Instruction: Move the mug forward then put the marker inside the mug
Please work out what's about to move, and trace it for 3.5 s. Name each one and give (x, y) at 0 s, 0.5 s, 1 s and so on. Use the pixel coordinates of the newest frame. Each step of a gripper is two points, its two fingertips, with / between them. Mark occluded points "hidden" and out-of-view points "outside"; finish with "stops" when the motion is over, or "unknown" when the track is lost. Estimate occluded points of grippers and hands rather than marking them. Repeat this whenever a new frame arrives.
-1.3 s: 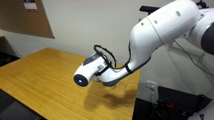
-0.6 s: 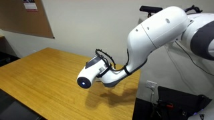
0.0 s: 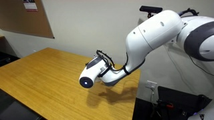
gripper: (96, 62)/(94, 62) (97, 62)/(93, 62) (98, 62)/(89, 63) (95, 60)/(84, 61) (88, 64)/(76, 67) (83, 70)/(72, 76) (82, 80)/(72, 89) (80, 87)/(71, 98)

